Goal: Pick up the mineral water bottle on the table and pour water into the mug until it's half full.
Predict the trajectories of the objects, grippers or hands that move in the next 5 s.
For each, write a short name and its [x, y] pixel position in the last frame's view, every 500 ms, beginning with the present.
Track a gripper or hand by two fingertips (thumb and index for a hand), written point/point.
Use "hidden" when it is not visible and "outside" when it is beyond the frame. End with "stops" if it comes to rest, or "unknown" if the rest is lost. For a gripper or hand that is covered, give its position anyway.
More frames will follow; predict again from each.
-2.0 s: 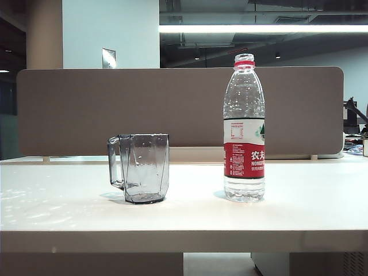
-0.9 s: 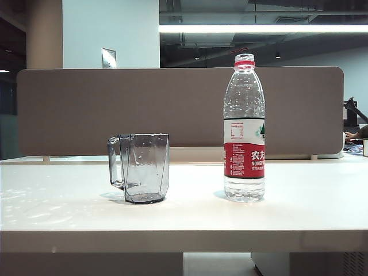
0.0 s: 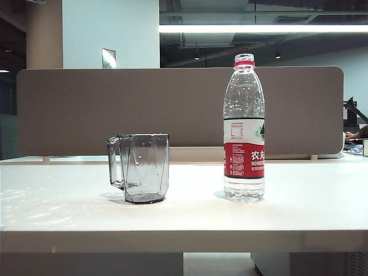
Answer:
robot's left gripper: outside [45, 25]/[45, 25] [42, 27]/[42, 27] stops
robot's right gripper: outside outside outside outside outside [313, 70]/[317, 71] [339, 129]/[344, 130] [337, 152]/[342, 154] [297, 147]/[337, 152] [256, 149]/[292, 156] [227, 139]/[266, 147]

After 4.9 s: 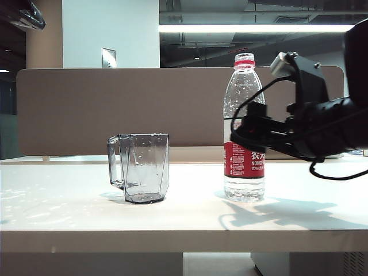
clear water bottle with red label: [244, 129] [244, 129] [240, 128] [240, 136] [234, 130] [226, 125] [221, 125] [220, 115] [219, 113] [219, 105] [219, 100]
robot's right gripper: [234, 139]/[267, 145] [216, 145]/[252, 151] [223, 150]/[243, 151] [234, 158]/[249, 146] [238, 146]/[246, 130] [233, 145]/[235, 126] [231, 143]/[230, 122] [230, 129]/[228, 109] [231, 126]/[227, 106] [230, 119]/[227, 99] [230, 112]/[227, 92]

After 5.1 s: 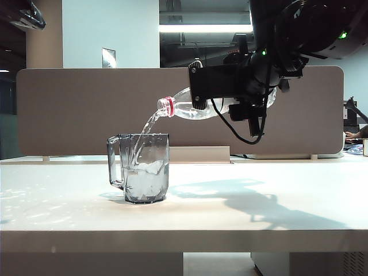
clear water bottle with red label: [219, 100] [220, 99] [215, 94] [229, 116] [227, 124] [225, 129] stops
human hand: [346, 137]/[344, 133] [346, 137]/[344, 133] [346, 137]/[344, 133] [346, 137]/[344, 134] outside outside outside [346, 137]/[344, 133] [347, 137]/[345, 131] [348, 137]/[347, 130] [350, 132]/[351, 127]
robot's right gripper: [230, 112]/[227, 92] [230, 114]/[230, 94] [214, 116]/[229, 109] [212, 136]/[231, 138] [205, 148]/[228, 152] [197, 152]/[237, 157] [229, 141]/[272, 146] [292, 112]/[295, 112] [367, 115]/outside outside outside

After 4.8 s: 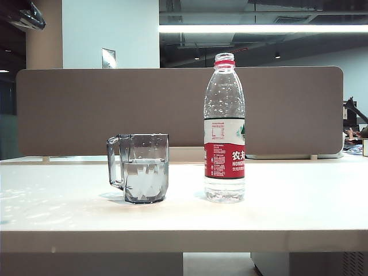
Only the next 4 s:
human hand: [348, 133]/[351, 128] [352, 132]/[351, 126] [353, 132]/[351, 126] [354, 132]/[352, 126] [355, 131]/[352, 126] [352, 136]/[348, 134] [351, 138]/[347, 137] [350, 138]/[347, 133] [351, 135]/[349, 130]
robot's left gripper: [43, 27]/[43, 27] [43, 27]/[43, 27] [43, 27]/[43, 27] [43, 27]/[43, 27] [35, 20]/[35, 20] outside outside outside outside

